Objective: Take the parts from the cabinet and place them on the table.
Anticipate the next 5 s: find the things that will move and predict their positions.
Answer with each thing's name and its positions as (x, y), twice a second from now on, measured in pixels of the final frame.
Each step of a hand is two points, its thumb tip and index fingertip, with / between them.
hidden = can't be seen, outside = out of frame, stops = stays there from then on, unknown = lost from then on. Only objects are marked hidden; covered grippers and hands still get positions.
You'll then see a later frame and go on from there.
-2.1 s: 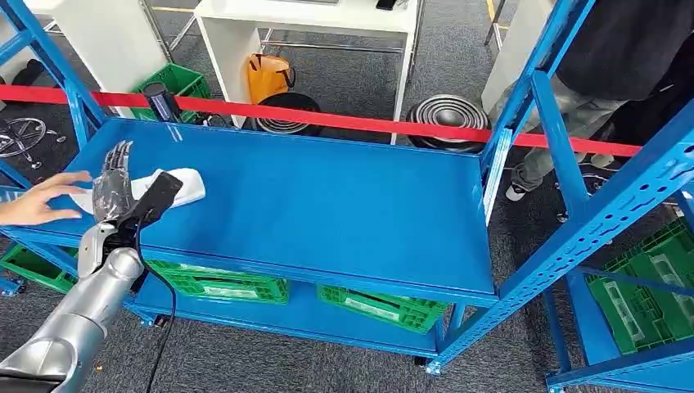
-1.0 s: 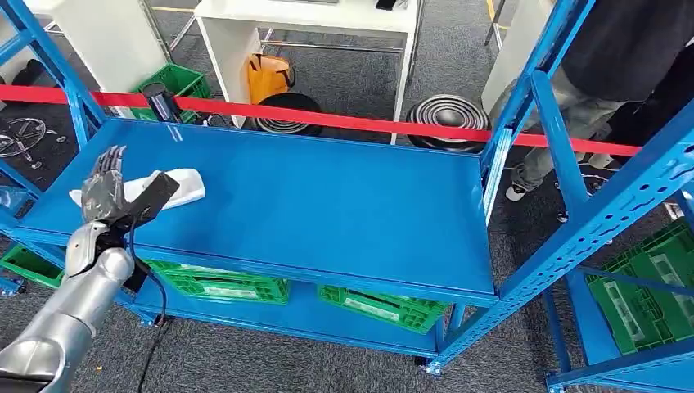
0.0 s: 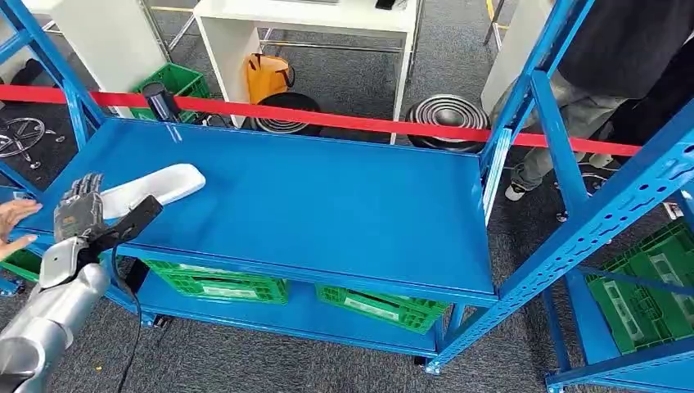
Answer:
white curved plastic panel: (141, 193) (141, 193) (132, 196) (123, 200) stops
left robot hand: (131, 210)/(101, 175) (134, 214)/(102, 179) (131, 217)/(101, 176) (127, 219)/(99, 174) (124, 216)/(88, 166) (121, 208)/(69, 156) (119, 202)/(54, 148) (125, 200)/(62, 144) (142, 189)/(94, 126) (151, 179)/(120, 111) (150, 183)/(118, 121)
human hand: (37, 237)/(42, 206) (33, 235)/(44, 225) (38, 230)/(49, 219) (44, 226)/(54, 214) outside outside outside outside outside outside outside

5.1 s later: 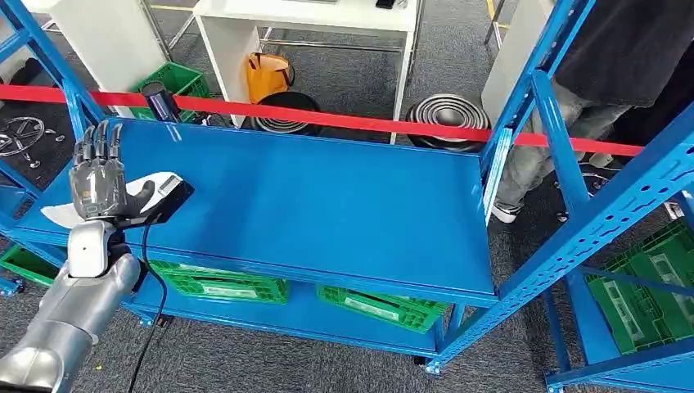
left robot hand: (150, 183)/(118, 123) (147, 182)/(115, 123) (147, 182)/(115, 123) (170, 191)/(143, 132) (206, 204)/(189, 148) (206, 208)/(188, 152) (192, 211)/(173, 154) (177, 217)/(157, 166) (177, 226)/(158, 174) (173, 227)/(156, 176) (167, 227)/(153, 186)

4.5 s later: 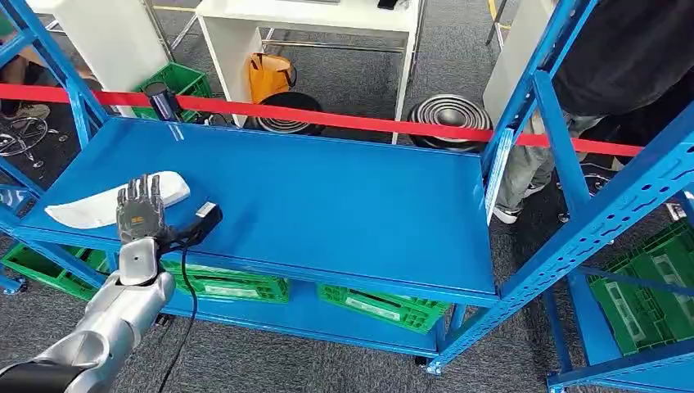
white curved plastic panel: (119, 201) (120, 201) (121, 201) (123, 201) (125, 218) (144, 215) (167, 199) (190, 182) (200, 173) (203, 173) (223, 166)
left robot hand: (173, 227)/(156, 176) (167, 227)/(153, 186) (161, 226)/(150, 196) (155, 226)/(147, 206) (165, 217)/(157, 199) (181, 213)/(170, 194) (189, 202)/(170, 187) (197, 191)/(170, 179) (200, 190)/(166, 178) (198, 193)/(163, 178) (207, 188)/(173, 168)

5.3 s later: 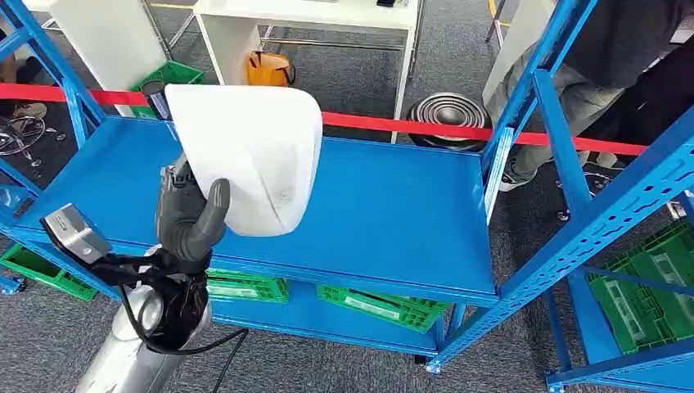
white curved plastic panel: (247, 155) (241, 144) (241, 145) (241, 146) (243, 149) (249, 161) (242, 165) (234, 169) (227, 169) (224, 169) (221, 167)
left robot hand: (221, 181)/(189, 155) (215, 168)/(182, 145) (216, 168)/(183, 146) (217, 168)/(185, 146) (220, 170)/(188, 147) (226, 177)/(196, 152) (221, 180)/(190, 156) (216, 182)/(185, 160) (210, 181)/(179, 161) (208, 181)/(176, 160) (204, 179)/(171, 159)

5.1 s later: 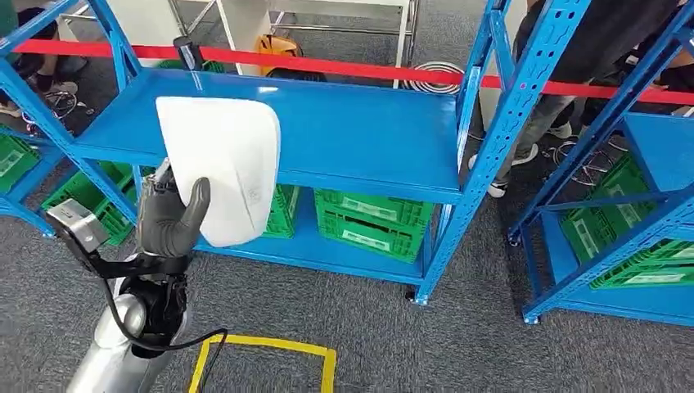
white curved plastic panel: (220, 166) (220, 172) (216, 168) (220, 172) (221, 174) (221, 176) (220, 180) (221, 181) (224, 181) (234, 180) (236, 186)
left robot hand: (203, 179)/(170, 158) (204, 183)/(172, 163) (200, 180)/(168, 160) (204, 182)/(173, 163) (205, 183)/(175, 164) (205, 186)/(175, 166) (204, 189)/(175, 169) (205, 190)/(176, 169) (208, 191)/(179, 169) (217, 189)/(189, 167) (218, 194)/(191, 173)

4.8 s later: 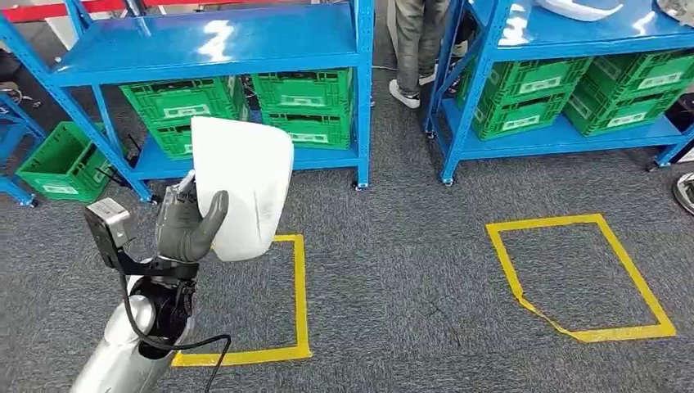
white curved plastic panel: (240, 185) (230, 189) (223, 195) (216, 197) (207, 198) (192, 189) (185, 183) (178, 178) (184, 178) stops
left robot hand: (222, 192)/(195, 170) (213, 198)/(184, 177) (206, 203)/(178, 182) (200, 204)/(170, 185) (191, 203)/(159, 186) (176, 199)/(144, 180) (170, 194)/(138, 176) (165, 190)/(131, 171) stops

